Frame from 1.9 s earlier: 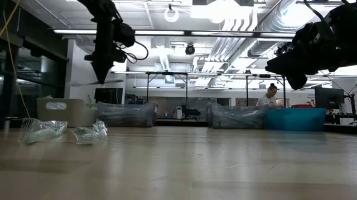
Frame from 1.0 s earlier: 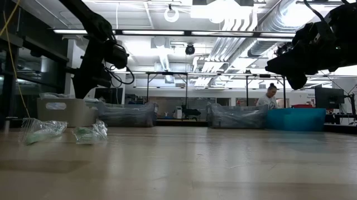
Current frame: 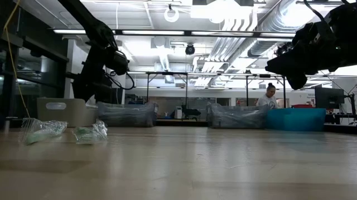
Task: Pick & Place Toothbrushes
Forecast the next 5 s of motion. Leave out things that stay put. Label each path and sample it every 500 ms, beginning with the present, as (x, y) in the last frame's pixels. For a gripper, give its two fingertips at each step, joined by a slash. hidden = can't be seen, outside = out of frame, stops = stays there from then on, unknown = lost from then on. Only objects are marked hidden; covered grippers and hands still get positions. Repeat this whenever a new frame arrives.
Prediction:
wrapped mint toothbrush: (44, 131) (44, 131) (44, 131) (44, 131) (44, 131) (44, 131) (43, 131) (48, 129) (70, 95) (115, 67) (166, 44)
robot's left gripper: (75, 104)/(78, 106) (82, 92)/(87, 96) (107, 80)/(97, 79) (86, 90)/(66, 88) (73, 114)/(50, 114) (72, 126)/(48, 128) (69, 126)/(54, 128) (55, 127)/(55, 127) (65, 104)/(65, 104) (144, 68)/(144, 68) (190, 35)/(190, 35)
robot's right gripper: (267, 65)/(265, 69) (267, 65)/(265, 69) (267, 65)/(265, 69) (267, 65)/(265, 69) (267, 65)/(265, 69) (267, 65)/(265, 69) (267, 65)/(265, 69) (267, 65)/(265, 69) (267, 65)/(265, 69) (267, 62)/(265, 66) (261, 41)/(259, 43)

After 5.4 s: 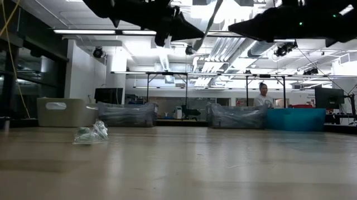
wrapped mint toothbrush: (209, 24) (209, 25) (209, 26) (217, 33) (229, 49) (235, 65) (233, 83) (234, 98) (237, 106) (238, 108) (238, 109)
robot's left gripper: (201, 36)/(201, 36) (200, 37)/(200, 37) (200, 38)/(200, 38) (196, 37)/(196, 39) (172, 45)/(169, 49) (161, 66)/(159, 70) (158, 69)/(157, 73) stops
robot's right gripper: (231, 28)/(229, 29) (218, 9)/(217, 12) (213, 1)/(213, 2) (213, 15)/(213, 16) (224, 34)/(225, 34) (227, 54)/(227, 54) (221, 83)/(221, 82) (227, 98)/(227, 97) (231, 108)/(230, 108) (230, 108)/(227, 105) (228, 101)/(226, 92)

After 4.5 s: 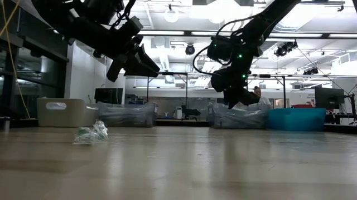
wrapped pale toothbrush: (99, 130) (99, 130) (99, 130) (99, 130) (99, 130) (100, 130) (109, 129) (138, 107) (174, 67) (190, 40) (193, 31)
robot's left gripper: (158, 70)/(157, 74) (158, 71)/(156, 75) (150, 82)/(146, 87) (117, 97)/(106, 99) (108, 116)/(97, 118) (105, 129)/(93, 131) (101, 130)/(100, 130) (123, 110)/(123, 110) (166, 76)/(166, 76) (179, 56)/(179, 56) (189, 41)/(189, 41)
robot's right gripper: (230, 108)/(227, 105) (229, 102)/(226, 93) (227, 96)/(230, 95) (230, 71)/(230, 73) (231, 68)/(230, 71) (233, 68)/(232, 71) (233, 68)/(232, 71) (223, 64)/(222, 68) (212, 67)/(210, 67) (209, 55)/(205, 52) (202, 18)/(199, 14)

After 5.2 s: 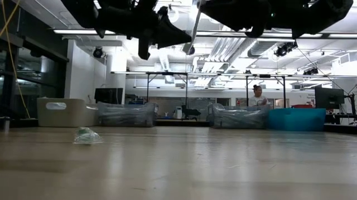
wrapped pale toothbrush: (195, 27) (194, 28) (198, 36) (222, 60) (239, 89) (240, 98) (240, 106) (241, 112) stops
wrapped green toothbrush: (86, 136) (86, 136) (86, 136) (86, 136) (86, 136) (86, 136) (86, 136) (86, 136) (87, 136) (96, 135) (117, 125)
robot's left gripper: (189, 39)/(189, 39) (189, 39)/(189, 39) (188, 40)/(187, 47) (163, 51)/(159, 58) (153, 57)/(149, 62) (152, 59)/(148, 63) (151, 60)/(146, 65) (129, 79)/(119, 83) (99, 114)/(82, 113) (90, 132)/(71, 133) (96, 132)/(94, 132)
robot's right gripper: (200, 10)/(198, 7) (199, 3)/(198, 2) (196, 14)/(196, 14) (217, 51)/(217, 51) (228, 87)/(228, 87) (229, 111)/(229, 111) (229, 110)/(227, 108) (229, 86)/(229, 78) (234, 55)/(230, 54) (237, 48)/(232, 47) (240, 44)/(234, 46)

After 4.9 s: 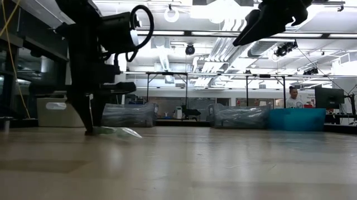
wrapped green toothbrush: (112, 132) (137, 98) (163, 65) (188, 31) (193, 34) (218, 55) (242, 84) (242, 99) (241, 103) (239, 107) (237, 108)
robot's left gripper: (93, 132)/(90, 133) (141, 102)/(140, 102) (174, 59)/(173, 60) (176, 48)/(176, 49) (176, 49)/(176, 50) (155, 41)/(151, 51) (133, 45)/(130, 52) (125, 46)/(122, 51) stops
robot's right gripper: (239, 45)/(233, 45) (230, 67)/(224, 68) (187, 48)/(188, 45) (182, 21)/(185, 19) (184, 18)/(184, 18) (211, 50)/(211, 49) (234, 82)/(234, 82) (236, 102)/(236, 101) (237, 105)/(235, 102) (236, 108)/(234, 102) (234, 108)/(235, 104)

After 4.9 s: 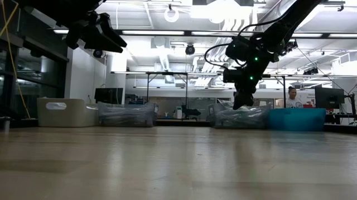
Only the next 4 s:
robot's left gripper: (126, 45)/(122, 50) (125, 47)/(121, 51) (115, 47)/(111, 51) (104, 62)/(98, 65) (102, 54)/(98, 58) (101, 52)/(97, 56) (100, 56)/(95, 60) (100, 60)/(94, 62) (97, 70)/(90, 73)
robot's right gripper: (234, 109)/(235, 105) (230, 107)/(233, 104) (234, 78)/(237, 80) (240, 51)/(237, 59) (266, 47)/(260, 56) (275, 50)/(270, 58) (275, 59)/(270, 67) stops

